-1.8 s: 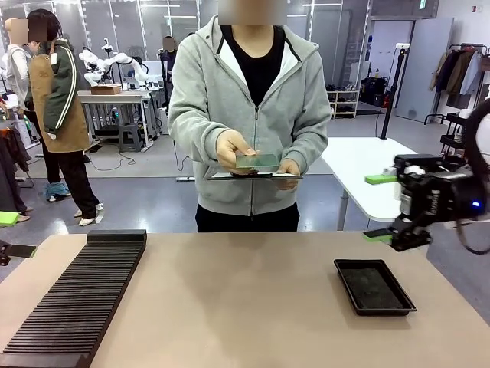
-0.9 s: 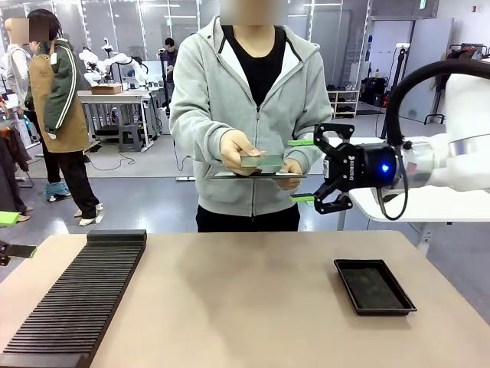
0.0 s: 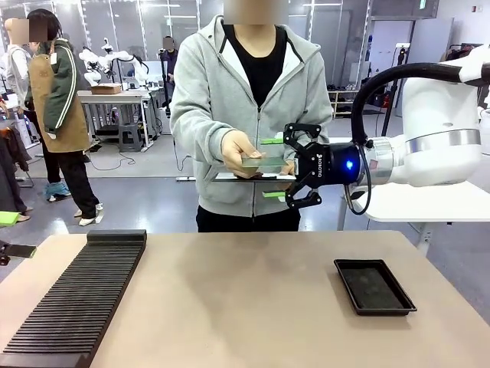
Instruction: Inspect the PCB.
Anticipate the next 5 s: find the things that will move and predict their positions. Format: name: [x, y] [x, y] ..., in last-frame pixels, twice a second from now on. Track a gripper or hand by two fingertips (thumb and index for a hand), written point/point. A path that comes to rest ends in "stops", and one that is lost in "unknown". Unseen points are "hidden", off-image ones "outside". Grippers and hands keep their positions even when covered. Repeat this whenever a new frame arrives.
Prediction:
black clipboard with paper: [256, 178] [256, 179] [256, 178] [255, 178] [254, 179] [253, 179] [251, 180] [248, 181] stops
red pen: [249, 176] [248, 176] [248, 176] [247, 176] [246, 177] [245, 177] [244, 177] [241, 178] [237, 179] stops
hand on the left: [260, 156]/[256, 169] [259, 159]/[255, 171] [257, 159]/[254, 171] [254, 160]/[253, 172] [255, 161]/[253, 173] [255, 162]/[253, 173] [254, 155]/[251, 173] [251, 139]/[248, 171] [227, 126]/[234, 156] [205, 125]/[211, 155] [204, 126]/[207, 154]
hand on the right: [283, 173]/[274, 182] [282, 174]/[273, 183] [281, 173]/[273, 183] [280, 174]/[271, 184] [279, 174]/[271, 184] [278, 175]/[270, 185] [277, 175]/[269, 185] [274, 175]/[268, 186] [270, 176]/[266, 186] stops
robot's right gripper: [264, 192]/[262, 144] [260, 186]/[259, 142] [253, 176]/[253, 154] [252, 167]/[251, 164] stops

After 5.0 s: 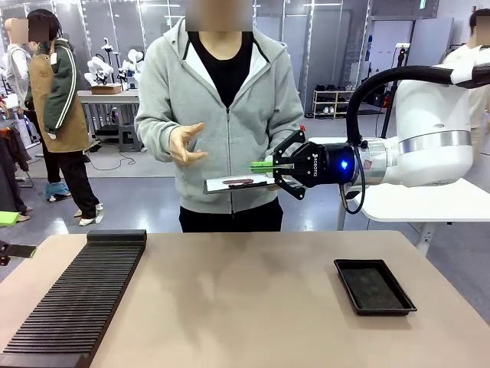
green circuit board: [265, 167] [288, 176] [359, 188] [377, 206] [380, 219] [380, 231] [379, 243] [373, 253] [367, 264] [364, 265] [367, 273]
black clipboard with paper: [246, 184] [241, 181] [236, 173] [239, 174] [241, 173] [242, 171] [243, 169] [247, 166] [246, 165] [238, 162] [233, 160]
red pen: [238, 182] [234, 179] [225, 170] [228, 172] [227, 164] [225, 152] [223, 141] [224, 139] [214, 129] [240, 127] [227, 120]
hand on the left: [204, 126]/[207, 154] [223, 157]/[218, 168] [230, 168]/[221, 171] [236, 168]/[229, 173] [233, 158]/[229, 164] [228, 146]/[228, 153] [223, 134]/[227, 142] [222, 128]/[227, 137] [216, 120]/[217, 132] [243, 121]/[247, 129] [229, 116]/[232, 123]
hand on the right: [269, 176]/[266, 188] [269, 169]/[266, 184] [265, 167]/[266, 178] [266, 167]/[267, 179] [266, 166]/[267, 178] [267, 165]/[267, 177] [268, 164]/[266, 175] [271, 163]/[265, 171] [272, 162]/[263, 169] [267, 159]/[256, 166] [264, 158]/[253, 165]
robot's right gripper: [253, 168]/[252, 167] [285, 181]/[285, 180] [359, 200]/[358, 199] [377, 217]/[377, 217] [377, 244]/[377, 243] [378, 244]/[377, 243] [376, 255]/[375, 254] [369, 265]/[368, 265] [362, 275]/[361, 274] [360, 277]/[359, 277] [366, 288]/[365, 287]

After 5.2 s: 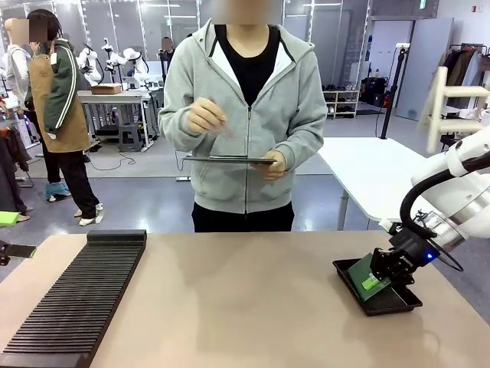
green circuit board: [368, 277] [370, 278] [372, 282] [373, 284] stops
black clipboard with paper: [230, 159] [248, 159] [236, 158] [231, 159] [227, 159] [226, 161] [230, 164] [220, 163] [220, 159] [215, 161] [217, 162]
red pen: [222, 118] [212, 126] [213, 122] [230, 122] [221, 128] [215, 139] [218, 151] [213, 152] [210, 144] [206, 147] [207, 150]
hand on the left: [223, 114]/[226, 121] [214, 119]/[216, 129] [215, 115]/[216, 124] [231, 116]/[232, 125] [229, 127]/[222, 133] [229, 142]/[214, 145] [231, 157]/[221, 158] [222, 155]/[215, 156] [219, 143]/[214, 147] [214, 145]/[207, 148] [216, 148]/[207, 151]
hand on the right: [263, 157]/[252, 165] [270, 155]/[257, 164] [267, 154]/[254, 164] [267, 154]/[253, 165] [263, 154]/[249, 165] [260, 155]/[247, 165] [256, 158]/[245, 166] [249, 153]/[238, 165] [251, 149]/[240, 163] [247, 151]/[235, 165] [251, 152]/[240, 166]
robot's right gripper: [367, 289]/[365, 288] [376, 289]/[360, 276] [380, 293]/[359, 281] [387, 285]/[358, 273] [395, 278]/[363, 268] stops

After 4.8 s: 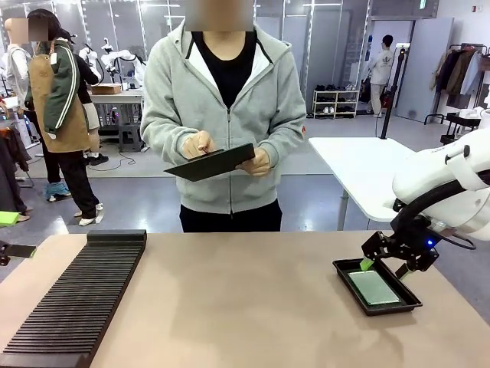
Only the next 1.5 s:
black clipboard with paper: [213, 163] [224, 161] [223, 160] [220, 160]
red pen: [203, 148] [214, 152] [211, 146] [210, 146]
hand on the left: [212, 147]/[202, 149] [223, 150]/[214, 154] [221, 146]/[213, 148] [220, 146]/[212, 147]
hand on the right: [247, 152]/[237, 166] [257, 152]/[246, 166] stops

